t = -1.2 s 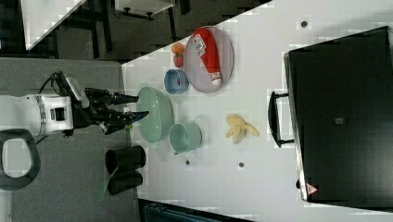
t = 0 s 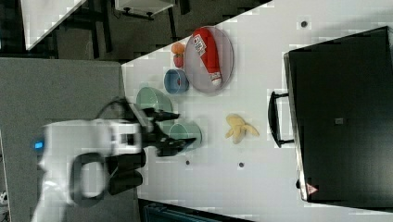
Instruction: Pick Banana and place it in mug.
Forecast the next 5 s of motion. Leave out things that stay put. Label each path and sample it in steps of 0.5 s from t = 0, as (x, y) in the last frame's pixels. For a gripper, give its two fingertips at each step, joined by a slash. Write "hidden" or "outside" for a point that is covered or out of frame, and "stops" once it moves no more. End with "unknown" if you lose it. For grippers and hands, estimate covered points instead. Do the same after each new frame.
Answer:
yellow peeled toy banana: (239, 128) (239, 128) (239, 128) (240, 127) (239, 126) (221, 127) (179, 130) (150, 137) (137, 148) (133, 155) (156, 147)
black robot gripper: (180, 115)/(196, 139) (202, 116)/(218, 136) (224, 116)/(240, 133) (233, 118)/(246, 130) (235, 120)/(244, 128) (217, 121)/(226, 130) (177, 124)/(186, 135) (148, 131)/(158, 142) (136, 141)/(143, 152) (131, 149)/(138, 158) (154, 142)/(160, 153)

